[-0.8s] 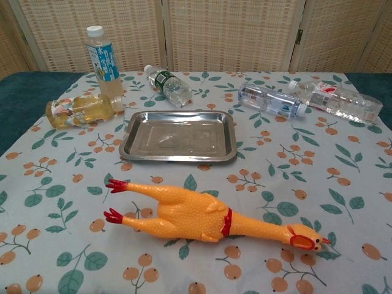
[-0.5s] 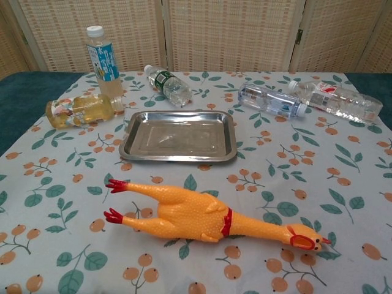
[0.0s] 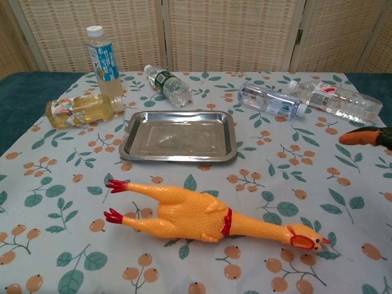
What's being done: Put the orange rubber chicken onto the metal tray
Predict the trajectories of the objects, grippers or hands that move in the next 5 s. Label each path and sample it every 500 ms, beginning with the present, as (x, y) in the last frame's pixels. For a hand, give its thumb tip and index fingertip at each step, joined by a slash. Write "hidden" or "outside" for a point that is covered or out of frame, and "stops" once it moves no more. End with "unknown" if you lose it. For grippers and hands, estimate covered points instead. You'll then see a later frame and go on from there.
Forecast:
orange rubber chicken: (207, 219) (207, 219) (207, 219) (207, 219) (204, 226) (196, 194) (196, 152) (191, 126) (179, 124) (174, 125) (179, 126)
left robot hand: outside outside outside outside outside outside outside (77, 165)/(122, 96) (133, 154)/(170, 96) (142, 146)/(164, 99) (150, 146)/(167, 102)
right robot hand: (391, 228)/(340, 140) (319, 238)/(278, 177) (272, 245)/(243, 201) (255, 251)/(241, 214) (250, 243)/(252, 222) (248, 204)/(254, 185) (245, 163)/(252, 144) (235, 138)/(242, 120) (220, 135)/(227, 117) (215, 133)/(222, 116) (220, 133)/(227, 116)

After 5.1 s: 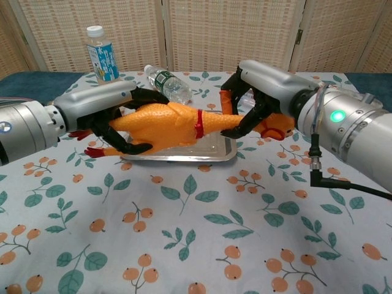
orange rubber chicken: (180, 127) (181, 129) (182, 134) (175, 123) (176, 119) (185, 120) (197, 109) (180, 113) (172, 126) (180, 132) (184, 139)
left robot hand: (151, 146)/(168, 103) (155, 148)/(170, 104) (148, 168)/(181, 113) (160, 136)/(174, 100) (162, 130)/(179, 93) (165, 136)/(191, 82) (129, 110)/(155, 53) (102, 112)/(130, 58) (98, 117)/(125, 69) (96, 117)/(123, 73) (87, 107)/(113, 63)
right robot hand: (222, 133)/(228, 116) (221, 134)/(228, 116) (220, 133)/(228, 115) (216, 131)/(225, 113) (218, 131)/(227, 113) (224, 129)/(234, 111) (233, 118)/(242, 102) (213, 121)/(219, 107) (201, 136)/(206, 121) (205, 141)/(198, 102) (208, 135)/(192, 78)

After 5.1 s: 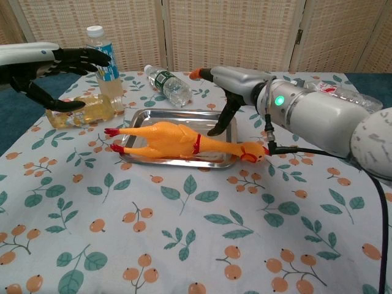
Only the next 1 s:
left robot hand: (85, 104)/(110, 59) (11, 100)/(40, 46) outside
right robot hand: (208, 134)/(190, 76) (307, 129)/(273, 46) outside

